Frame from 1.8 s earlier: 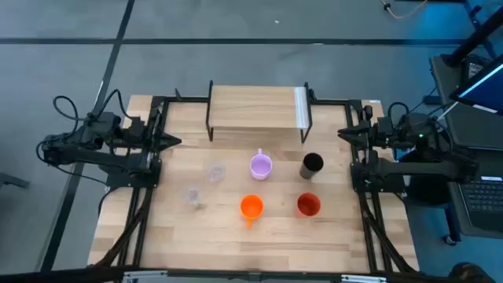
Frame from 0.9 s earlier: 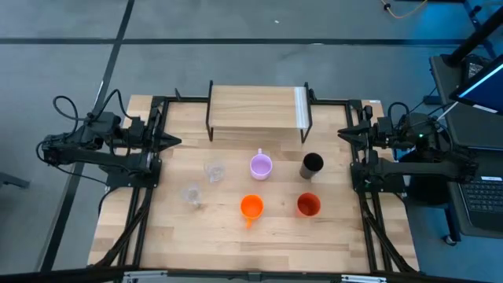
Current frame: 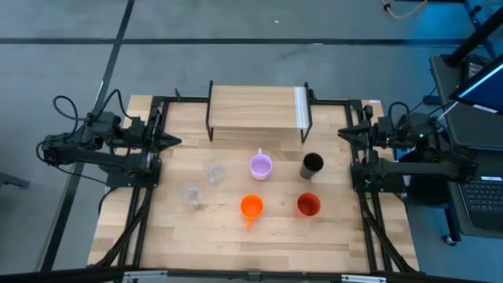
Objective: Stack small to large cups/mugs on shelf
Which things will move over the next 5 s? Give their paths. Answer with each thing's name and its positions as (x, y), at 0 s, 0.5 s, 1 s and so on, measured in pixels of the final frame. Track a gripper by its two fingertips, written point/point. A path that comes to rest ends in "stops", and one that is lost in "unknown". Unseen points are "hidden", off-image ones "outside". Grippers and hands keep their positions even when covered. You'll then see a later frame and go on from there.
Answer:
robot's left gripper: (183, 141)/(183, 141) (183, 139)/(183, 139) (186, 131)/(186, 135) (185, 122)/(186, 134) (186, 120)/(187, 133) (190, 121)/(192, 134) (211, 134)/(214, 145) (203, 153)/(209, 161) stops
robot's right gripper: (338, 134)/(337, 131) (341, 130)/(340, 127) (328, 121)/(329, 113) (314, 126)/(316, 115) (305, 136)/(309, 127) (322, 151)/(329, 143) (310, 149)/(316, 141) (306, 148)/(312, 139) stops

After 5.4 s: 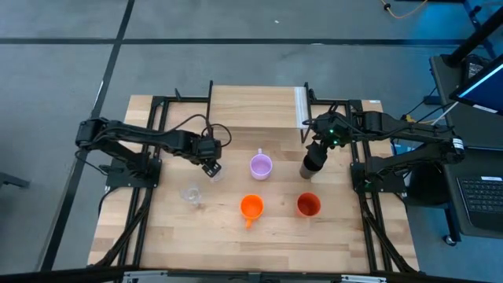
clear plastic cup: (215, 171) (215, 171) (225, 149) (228, 95) (228, 89) (227, 94) stops
robot's left gripper: (204, 156)/(212, 164) (207, 160)/(210, 163) (221, 137)/(221, 137) (216, 73)/(216, 73) (220, 81)/(220, 81) (220, 83)/(220, 84) (219, 71)/(221, 73) (211, 101)/(212, 104) (193, 139)/(195, 142) (182, 160)/(184, 163) (184, 174)/(187, 181)

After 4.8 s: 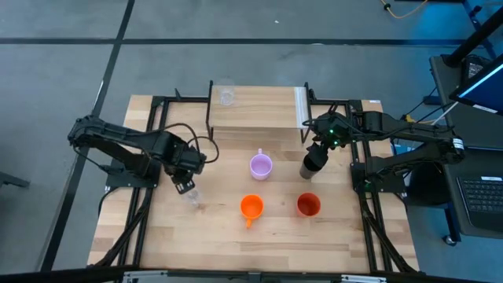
clear plastic cup: (192, 195) (192, 195) (192, 195) (193, 195) (201, 184) (222, 132) (231, 108) (231, 110) (221, 107) (226, 113) (225, 114)
robot's left gripper: (179, 173)/(182, 178) (182, 174)/(186, 181) (184, 176)/(188, 183) (184, 180)/(188, 186) (200, 181)/(200, 181) (219, 106)/(219, 106) (220, 99)/(220, 99) (222, 103)/(222, 103) (213, 99)/(213, 99) (218, 105)/(218, 105) (216, 107)/(217, 107)

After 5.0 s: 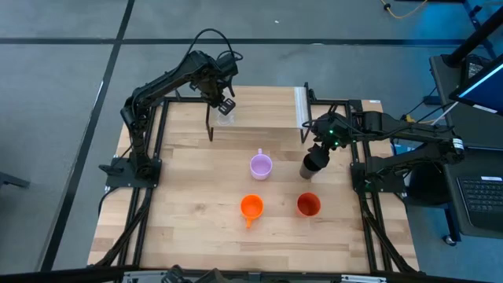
robot's left gripper: (216, 107)/(217, 107) (214, 104)/(217, 106) (226, 96)/(229, 98) (225, 136)/(226, 140) (222, 128)/(223, 132) (220, 119)/(221, 123) (228, 120)/(230, 123) (231, 117)/(233, 120) (236, 119)/(238, 123) (235, 122)/(236, 124) (235, 112)/(236, 114)

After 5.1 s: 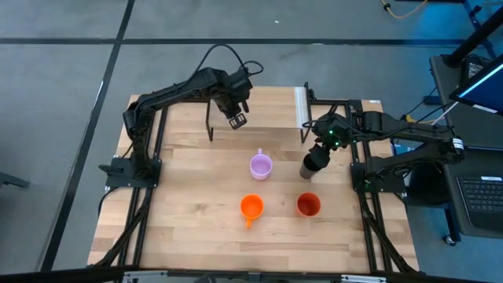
purple mug: (261, 165) (261, 165) (261, 165) (261, 165) (261, 165) (261, 165) (261, 165) (261, 165) (261, 165) (259, 168) (257, 130)
robot's left gripper: (235, 112)/(236, 114) (228, 101)/(230, 103) (222, 99)/(223, 101) (220, 105)/(221, 106) (221, 106)/(222, 108) (215, 112)/(216, 114) (216, 130)/(217, 132) (211, 139)/(212, 142) stops
robot's right gripper: (310, 151)/(315, 142) (310, 151)/(315, 142) (310, 151)/(315, 142) (310, 151)/(315, 142) (310, 151)/(315, 142) (298, 146)/(303, 137) (275, 161)/(280, 152) (267, 161)/(273, 153) (263, 165)/(269, 157) (262, 163)/(262, 163) (262, 119)/(263, 118)

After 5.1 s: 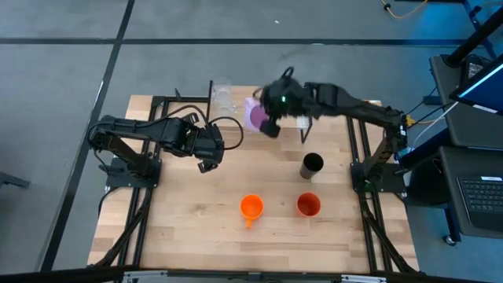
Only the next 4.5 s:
purple mug: (256, 116) (257, 94) (260, 99) (261, 100) (259, 100) (256, 98) (250, 96) stops
robot's right gripper: (261, 105)/(262, 105) (260, 87)/(260, 87) (264, 91)/(264, 91) (261, 91)/(264, 87) (275, 86)/(279, 80) (269, 110)/(271, 104) (261, 104)/(264, 98) (261, 106)/(263, 99) (243, 121)/(244, 114) (245, 111)/(247, 104)

